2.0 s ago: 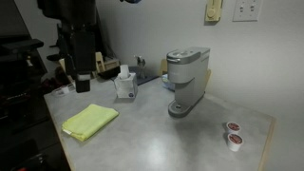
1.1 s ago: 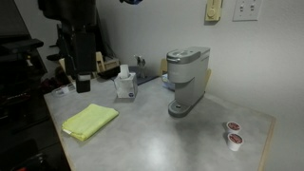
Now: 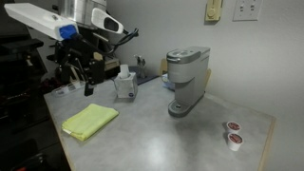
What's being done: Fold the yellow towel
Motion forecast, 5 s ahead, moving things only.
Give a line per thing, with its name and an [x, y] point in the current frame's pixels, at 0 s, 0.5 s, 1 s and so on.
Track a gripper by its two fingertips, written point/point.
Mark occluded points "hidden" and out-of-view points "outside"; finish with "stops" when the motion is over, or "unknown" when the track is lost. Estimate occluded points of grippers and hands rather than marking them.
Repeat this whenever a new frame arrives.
gripper: [89, 94]/[68, 82] [90, 95]/[68, 82] [98, 108]/[78, 95] [95, 118]/[76, 104] [94, 121]/[75, 107] [91, 119]/[71, 108] [99, 118]/[82, 110] [100, 118]/[83, 110] [99, 126]/[83, 117] [98, 126]/[83, 117] [100, 121]/[86, 114]

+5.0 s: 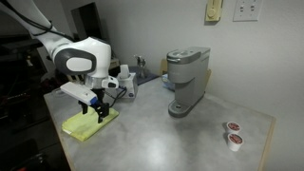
yellow towel: [89, 122] [89, 122] [89, 122] [89, 122] [89, 122] [89, 122] [89, 122] [89, 122] [89, 121] [92, 119] [97, 119]
gripper: [100, 121]/[86, 114] [101, 123]/[88, 115] [103, 125]/[91, 116] [100, 136]/[89, 122] [101, 134]/[90, 120] [104, 128]/[93, 115] [103, 129]/[93, 117] [100, 130]/[92, 120] [97, 127]/[95, 124] [99, 122]/[98, 122] [103, 119]/[102, 119]

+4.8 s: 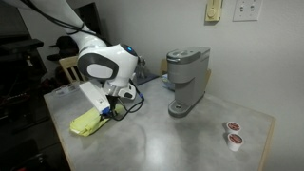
yellow towel: [95, 119] [99, 120] [101, 120] [101, 121] [106, 124] [108, 125] [105, 121] [101, 117] [97, 117] [99, 121] [98, 121]
gripper: [102, 120]/[101, 119] [104, 120]/[103, 119] [104, 119]/[103, 119] [103, 119]/[102, 118] [108, 123]/[107, 122] [110, 125]/[109, 124] [105, 116]/[105, 115] [100, 110]/[99, 109] [96, 111]/[95, 110] [99, 118]/[98, 117] [107, 125]/[107, 124]

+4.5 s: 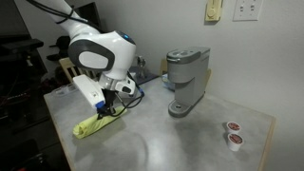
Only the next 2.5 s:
yellow towel: [99, 122] [98, 121] [97, 120] [95, 120] [92, 122] [92, 122]
gripper: [100, 119]/[99, 118] [107, 125]/[107, 124] [103, 118]/[102, 117] [91, 113]/[90, 112] [86, 122]/[79, 116] [87, 122]/[75, 112]

